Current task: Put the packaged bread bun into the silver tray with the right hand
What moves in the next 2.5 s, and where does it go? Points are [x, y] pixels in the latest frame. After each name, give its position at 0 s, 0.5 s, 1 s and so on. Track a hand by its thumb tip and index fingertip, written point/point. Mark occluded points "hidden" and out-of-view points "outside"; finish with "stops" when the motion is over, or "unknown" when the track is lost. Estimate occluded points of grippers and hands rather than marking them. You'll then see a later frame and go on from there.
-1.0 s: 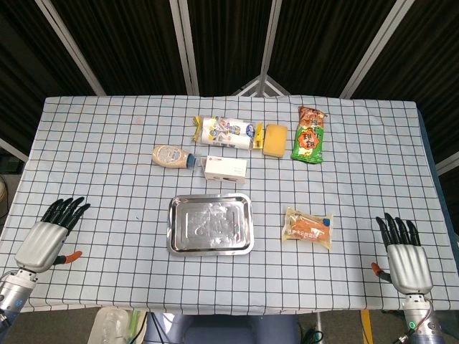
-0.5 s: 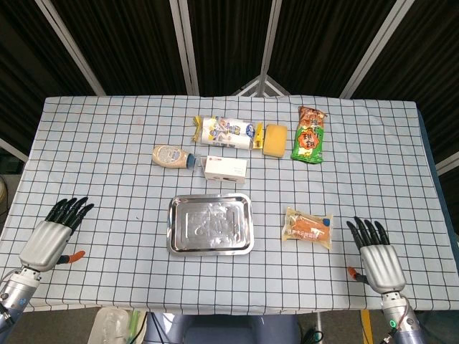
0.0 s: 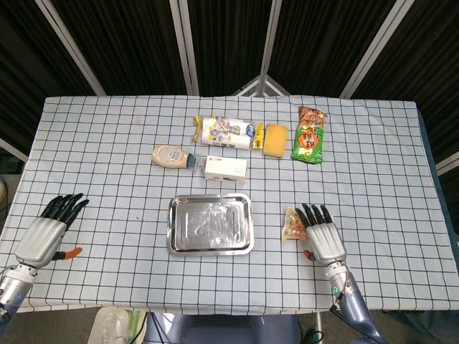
packaged bread bun: [308, 229] [308, 231] [294, 232] [245, 236] [218, 232] [216, 226]
right hand: [305, 251]/[296, 208] [299, 242]/[296, 219] [285, 242]/[279, 218] [233, 247]/[224, 224] [206, 245]/[194, 215] [203, 241]/[189, 201]

